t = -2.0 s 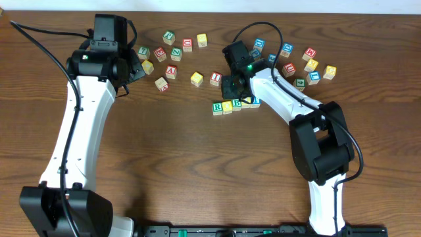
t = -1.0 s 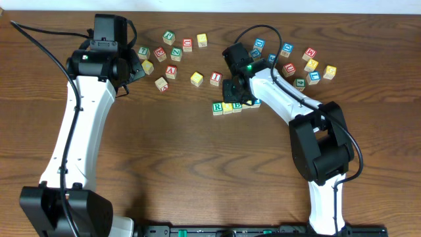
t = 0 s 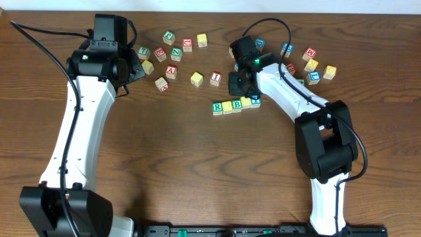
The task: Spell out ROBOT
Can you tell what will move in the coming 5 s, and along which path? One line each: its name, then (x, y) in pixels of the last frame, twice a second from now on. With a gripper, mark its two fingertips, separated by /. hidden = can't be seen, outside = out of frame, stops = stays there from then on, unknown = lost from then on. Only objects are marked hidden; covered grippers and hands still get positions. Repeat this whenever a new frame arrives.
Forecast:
robot's right gripper: (239, 89)/(239, 89) (242, 90)/(242, 90) (244, 91)/(244, 91) (245, 94)/(245, 94) (245, 95)/(245, 95) (245, 95)/(245, 95) (245, 93)/(245, 93) (255, 87)/(255, 87) (255, 89)/(255, 89) (256, 93)/(256, 93) (255, 94)/(255, 94)

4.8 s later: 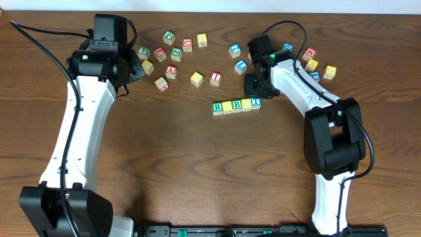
robot's left gripper: (127, 67)/(133, 64) (127, 67)/(133, 64) (127, 67)/(133, 64) (127, 68)/(134, 66) (148, 80)/(154, 78) (162, 82)/(168, 80) (182, 93)/(187, 91) (191, 99)/(196, 98) (199, 98)/(204, 97) (202, 100)/(206, 99) (204, 104)/(208, 103)
robot's right gripper: (255, 94)/(255, 94) (254, 94)/(254, 94) (252, 93)/(253, 93) (262, 91)/(265, 91) (264, 97)/(267, 97) (264, 101)/(267, 101) stops

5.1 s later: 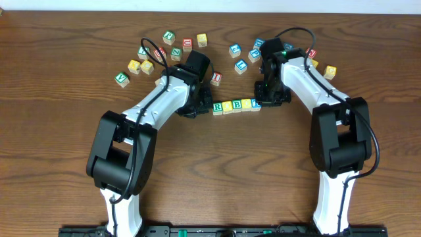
green R block: (217, 109) (217, 109) (218, 109) (216, 109) (214, 109) (210, 111) (207, 111) (203, 111) stops
yellow O block: (227, 107) (227, 107) (228, 107) (226, 108) (224, 108) (220, 110) (217, 111) (213, 111) stops
green B block: (237, 106) (237, 106) (237, 106) (236, 107) (234, 107) (230, 109) (227, 111) (222, 111) stops
yellow O block: (246, 105) (246, 105) (246, 105) (245, 106) (243, 107) (240, 109) (237, 111) (232, 111) stops
blue T block: (256, 104) (256, 104) (256, 104) (255, 105) (253, 106) (249, 109) (246, 111) (241, 111) stops
robot's left gripper: (204, 104)/(208, 103) (205, 104)/(209, 103) (212, 106)/(216, 105) (212, 104)/(216, 103) (209, 105)/(214, 105) (205, 106)/(209, 107) (202, 107)/(206, 108) (196, 107)/(201, 107) (196, 108)/(200, 108) (183, 103)/(187, 103) (167, 90)/(171, 89)
robot's right gripper: (264, 105)/(267, 105) (263, 104)/(266, 104) (263, 104)/(266, 104) (262, 104)/(265, 104) (259, 105)/(261, 105) (256, 109)/(258, 109) (253, 111)/(256, 110) (249, 111)/(253, 111) (254, 106)/(257, 106) (262, 104)/(264, 104) (267, 96)/(270, 96)

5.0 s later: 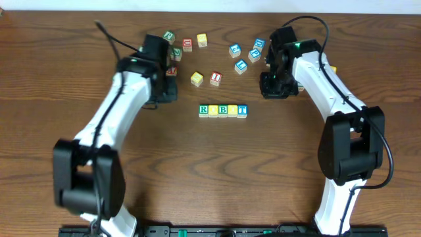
robot's left gripper: (167, 90)/(171, 89) (121, 79)/(126, 78) (105, 81)/(110, 79) (90, 86)/(124, 74) stops
robot's right gripper: (267, 96)/(270, 96) (276, 81)/(280, 81) (289, 69)/(297, 70) (276, 67)/(311, 69) (276, 67)/(311, 69) (278, 73)/(313, 75) (299, 51)/(342, 46) (301, 105)/(341, 101) (297, 130)/(333, 126) (294, 136)/(329, 133) (294, 137)/(328, 133)

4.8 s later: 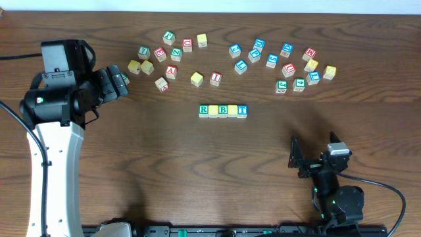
robot's left gripper: (90, 86)/(124, 74) (90, 86)/(124, 74) (86, 86)/(122, 74) (82, 109)/(124, 104) (99, 132)/(137, 130) (103, 135)/(139, 133) stops

